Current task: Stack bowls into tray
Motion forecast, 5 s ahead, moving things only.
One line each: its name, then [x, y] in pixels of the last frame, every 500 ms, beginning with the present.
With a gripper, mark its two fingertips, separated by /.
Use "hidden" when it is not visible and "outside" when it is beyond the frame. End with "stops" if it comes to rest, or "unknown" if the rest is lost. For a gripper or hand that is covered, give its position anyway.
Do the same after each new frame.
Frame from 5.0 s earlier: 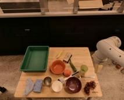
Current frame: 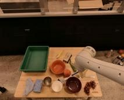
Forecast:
robot's right gripper: [82, 77]/[72, 66] [81, 77]/[70, 66] [80, 75]/[69, 65] [80, 74]/[68, 65] [79, 74]/[67, 65] [86, 82]/[73, 72] [87, 89]/[74, 78] [85, 91]/[72, 81] [84, 94]/[72, 83] [84, 95]/[73, 85] [81, 91]/[78, 88]

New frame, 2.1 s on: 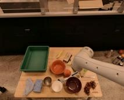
dark purple bowl: [73, 85] [73, 85] [73, 85] [73, 85] [73, 85] [73, 85] [73, 84] [75, 82] [73, 80] [71, 78] [70, 76]
robot's right gripper: [80, 75]/[68, 66] [87, 84]/[74, 74] [87, 89]/[74, 79] [84, 92]/[72, 81] [84, 94]/[72, 84] [83, 94]/[74, 86] [81, 90]/[79, 89] [81, 89]/[80, 88] [83, 88]/[82, 87] [83, 87]/[82, 86] [81, 82]/[80, 82]

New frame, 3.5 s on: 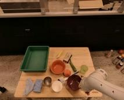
dark purple bowl: [75, 82] [73, 80] [71, 78] [70, 76] [68, 74] [66, 71] [64, 69] [63, 67] [61, 65] [60, 63] [60, 62]
robot's right gripper: [81, 89]/[80, 88] [83, 88]/[82, 87] [83, 87]/[82, 86] [81, 82]/[80, 82] [79, 80]/[78, 79] [77, 78]/[76, 78] [73, 76]/[72, 75] [70, 72]/[69, 72] [68, 70]/[67, 69] [67, 68]/[66, 67] [65, 66]/[65, 66]

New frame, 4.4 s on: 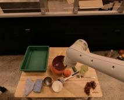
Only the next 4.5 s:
dark purple bowl: [60, 63] [60, 62] [60, 61] [60, 61] [60, 60] [60, 59] [60, 58] [60, 57] [60, 57] [60, 56]
robot's right gripper: [67, 68]/[66, 68] [65, 66]/[65, 66] [65, 64]/[64, 64] [64, 62]/[63, 62] [64, 61]/[63, 61] [64, 60]/[63, 60] [64, 60]/[64, 59] [65, 59]/[64, 58] [66, 58]/[66, 58] [66, 60]/[65, 59]

